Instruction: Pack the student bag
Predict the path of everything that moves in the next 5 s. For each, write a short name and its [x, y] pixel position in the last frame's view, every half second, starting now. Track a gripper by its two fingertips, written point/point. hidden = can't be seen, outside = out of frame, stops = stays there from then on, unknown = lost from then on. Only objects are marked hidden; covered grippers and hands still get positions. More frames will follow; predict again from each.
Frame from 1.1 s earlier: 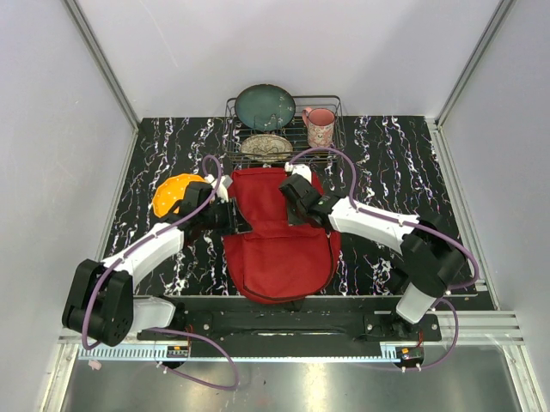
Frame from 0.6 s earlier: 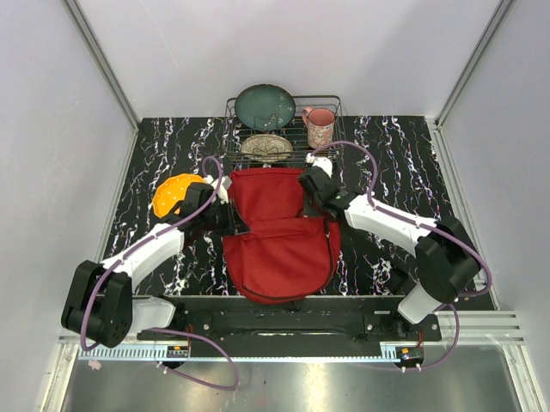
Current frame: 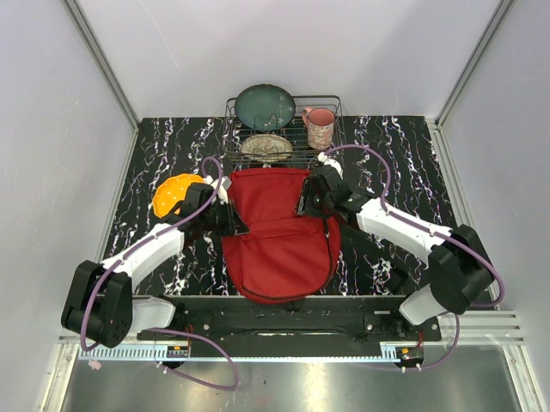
red backpack: [280, 234] [280, 234] [280, 234] [280, 234] [280, 234] [284, 233] [296, 227] stops
left gripper: [248, 232]/[247, 228] [248, 232]/[247, 228] [248, 232]/[247, 228] [249, 230]/[247, 227] [248, 229]/[247, 226] [254, 227]/[252, 223] [270, 217]/[268, 212] [262, 204]/[246, 175] [235, 210]/[226, 180] [224, 213]/[217, 183] [225, 215]/[218, 186]
right gripper: [296, 212]/[302, 215] [296, 215]/[303, 217] [293, 216]/[300, 218] [300, 217]/[306, 218] [316, 215]/[321, 217] [325, 214]/[331, 218] [335, 213]/[342, 220] [347, 207]/[358, 219] [361, 204]/[372, 216] [359, 200]/[372, 211] [344, 199]/[358, 207]

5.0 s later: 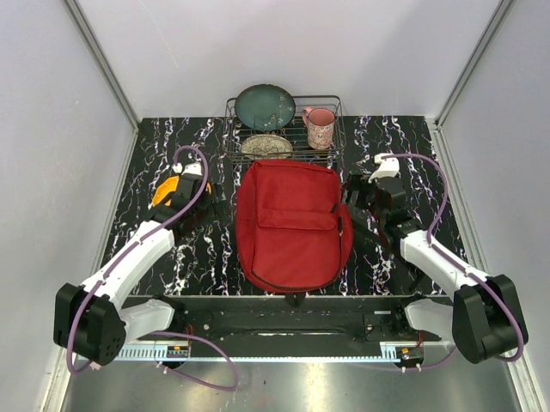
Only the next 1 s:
left gripper: [225, 215]/[218, 186] [220, 215]/[212, 187] [216, 215]/[205, 183]
right gripper: [344, 199]/[357, 207] [351, 194]/[363, 203] [346, 185]/[358, 192]

